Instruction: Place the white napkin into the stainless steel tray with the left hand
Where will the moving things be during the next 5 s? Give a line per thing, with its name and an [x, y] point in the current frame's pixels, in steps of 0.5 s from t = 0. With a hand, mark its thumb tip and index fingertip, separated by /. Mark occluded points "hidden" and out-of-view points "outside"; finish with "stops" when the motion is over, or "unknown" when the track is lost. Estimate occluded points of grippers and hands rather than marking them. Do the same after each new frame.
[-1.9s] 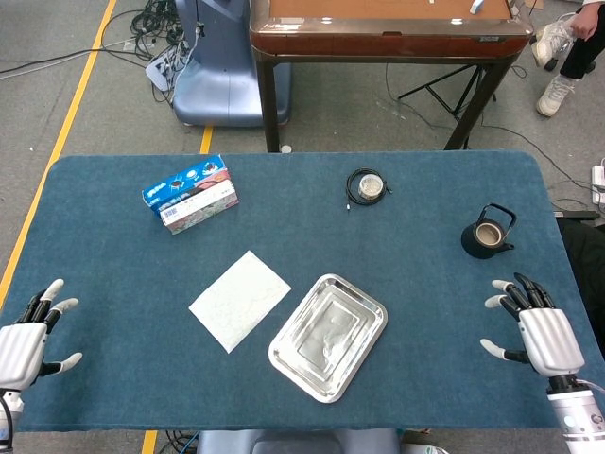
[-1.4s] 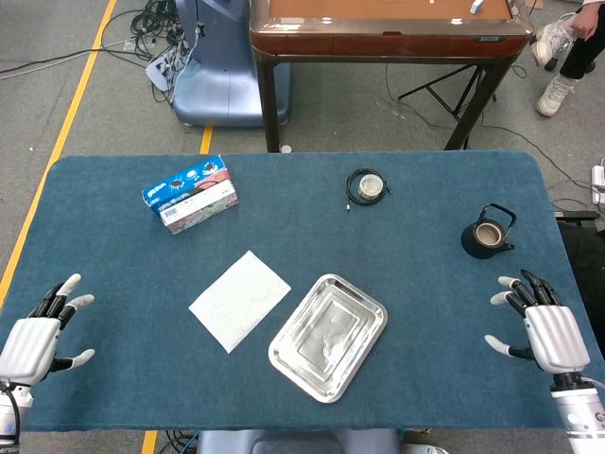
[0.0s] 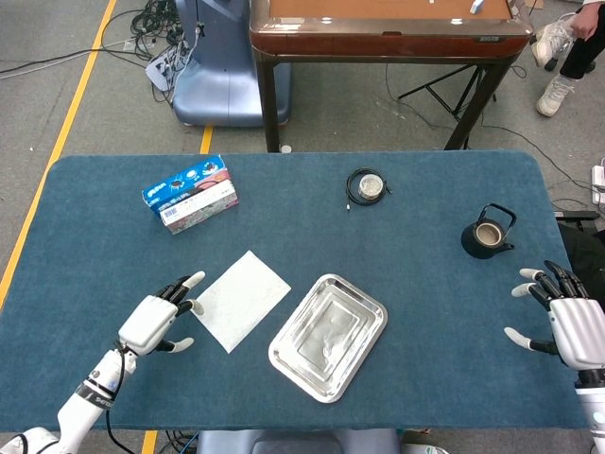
left robot hand: [192, 340]/[201, 312] [196, 336]/[206, 312] [196, 338]/[208, 306] [196, 338]/[208, 305] [198, 337]/[210, 305] [200, 337]/[213, 306] [203, 338]/[216, 308] [207, 339]/[220, 308] [212, 337]/[223, 307] [217, 333]/[226, 307] [219, 325]/[227, 308]

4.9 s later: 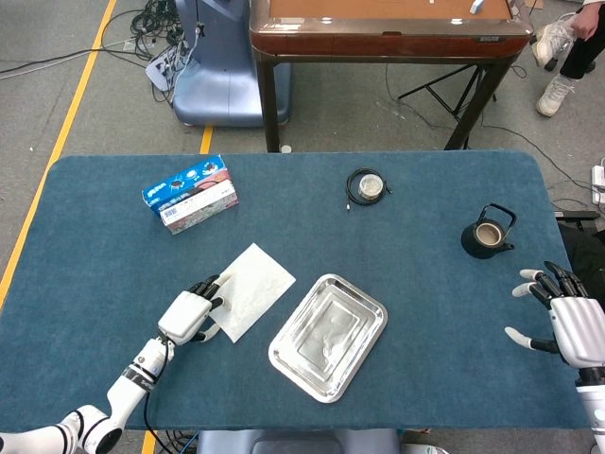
white napkin: [245, 292] [245, 292] [246, 291] [246, 293] [251, 298] [265, 317] [279, 329] [295, 338] [302, 354] [302, 343] [309, 348]
left robot hand: [219, 325]/[227, 307] [220, 324]/[226, 311] [221, 323]/[225, 317] [221, 321]/[223, 317] [224, 321]/[226, 317] [235, 333]/[237, 328] [248, 344]/[250, 340] [268, 355]/[270, 352] [271, 363]/[274, 360] [270, 357]/[273, 354] [275, 366]/[278, 363]
right robot hand: [506, 329]/[513, 293] [506, 329]/[513, 293] [506, 329]/[513, 293] [505, 329]/[512, 293] [504, 330]/[511, 295] [509, 329]/[515, 294] [515, 326]/[523, 291] [524, 321]/[534, 287] stops

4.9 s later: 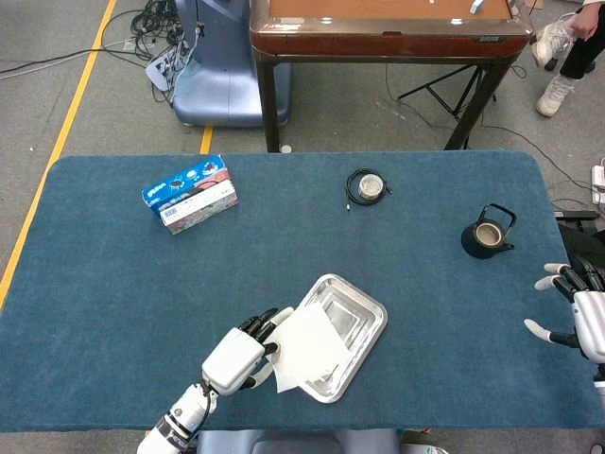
white napkin: [306, 346] [319, 354] [322, 351] [327, 337] stops
left robot hand: [272, 363]/[275, 360] [283, 376]/[287, 373] [283, 377]/[288, 372] [282, 385]/[291, 366] [272, 379]/[293, 342] [260, 351]/[288, 316] [257, 349]/[289, 327] [245, 339]/[274, 318] [247, 352]/[275, 333] [253, 358]/[279, 341] [258, 358]/[283, 342]
right robot hand: [525, 322]/[535, 287] [524, 322]/[534, 287] [525, 321]/[536, 286] [528, 320]/[539, 286] [528, 320]/[540, 286] [531, 320]/[543, 285] [540, 319]/[553, 285] [546, 322]/[559, 287] [546, 327]/[559, 291] [547, 330]/[560, 293] [550, 331]/[563, 293]

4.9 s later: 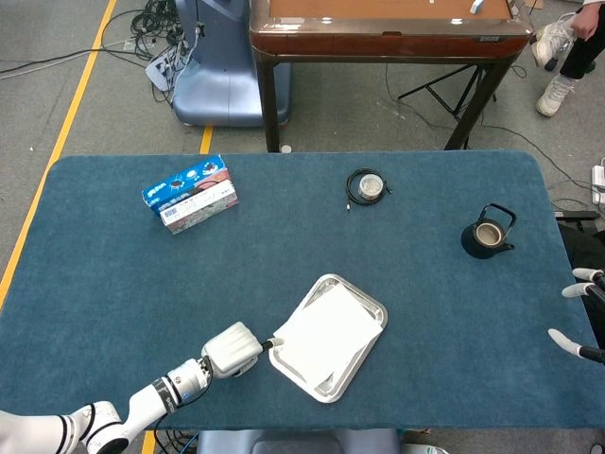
left robot hand: [257, 358]/[283, 341] [260, 359]/[285, 344] [262, 363]/[287, 348] [265, 368]/[290, 354] [265, 369]/[290, 354] [268, 370]/[294, 355] [269, 369]/[296, 353] [270, 372]/[297, 356] [267, 372]/[295, 354] [261, 366]/[289, 348] [223, 338]/[248, 315]
right robot hand: [549, 331]/[562, 293] [552, 331]/[566, 293] [554, 331]/[569, 293] [554, 332]/[569, 294] [553, 332]/[568, 294] [553, 333]/[568, 294] [556, 331]/[572, 293] [556, 330]/[572, 292] [557, 330]/[573, 292] [554, 332]/[570, 294] [536, 335]/[548, 297]

